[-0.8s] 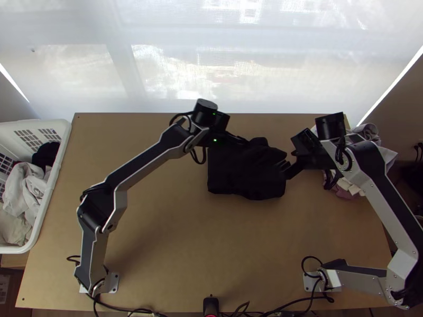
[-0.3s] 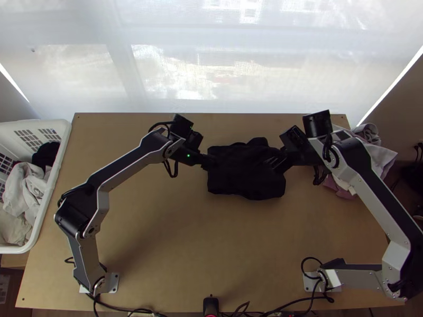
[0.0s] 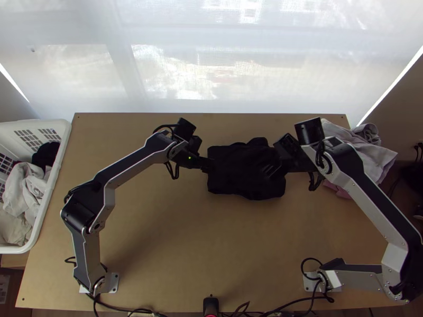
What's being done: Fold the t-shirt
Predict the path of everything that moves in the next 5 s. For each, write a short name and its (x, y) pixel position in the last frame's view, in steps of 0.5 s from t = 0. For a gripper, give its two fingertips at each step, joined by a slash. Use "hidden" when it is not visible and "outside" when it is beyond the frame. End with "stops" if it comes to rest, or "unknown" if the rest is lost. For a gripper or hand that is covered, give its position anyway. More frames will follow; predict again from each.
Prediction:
black folded t-shirt: (246, 169) (246, 169) (246, 169) (246, 168) (245, 167) (247, 164) (260, 149) (299, 129) (370, 116) (383, 125) (359, 141)
robot's left gripper: (201, 169)/(218, 174) (195, 170)/(212, 173) (184, 169)/(202, 173) (168, 167)/(186, 171) (160, 168)/(178, 172) (155, 169)/(173, 173) (141, 171)/(160, 173) (123, 180)/(143, 181) (112, 192)/(133, 191) (109, 197)/(129, 196) (105, 200)/(125, 199)
robot's right gripper: (257, 171)/(275, 155) (246, 182)/(261, 163) (238, 192)/(249, 171) (235, 198)/(244, 176) (234, 194)/(241, 173) (239, 175)/(240, 173) (259, 144)/(260, 142) (310, 111)/(313, 109) (398, 92)/(401, 91) (392, 111)/(394, 110) (346, 146)/(348, 146)

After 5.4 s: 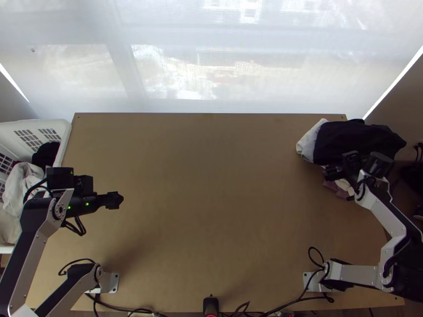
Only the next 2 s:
robot's left gripper: (104, 201)/(125, 200) (98, 201)/(120, 199) (83, 202)/(107, 201) (71, 208)/(98, 207) (63, 199)/(91, 197)
robot's right gripper: (329, 160)/(351, 154) (338, 148)/(369, 143) (307, 164)/(340, 156) (298, 185)/(327, 176) (294, 197)/(321, 189)

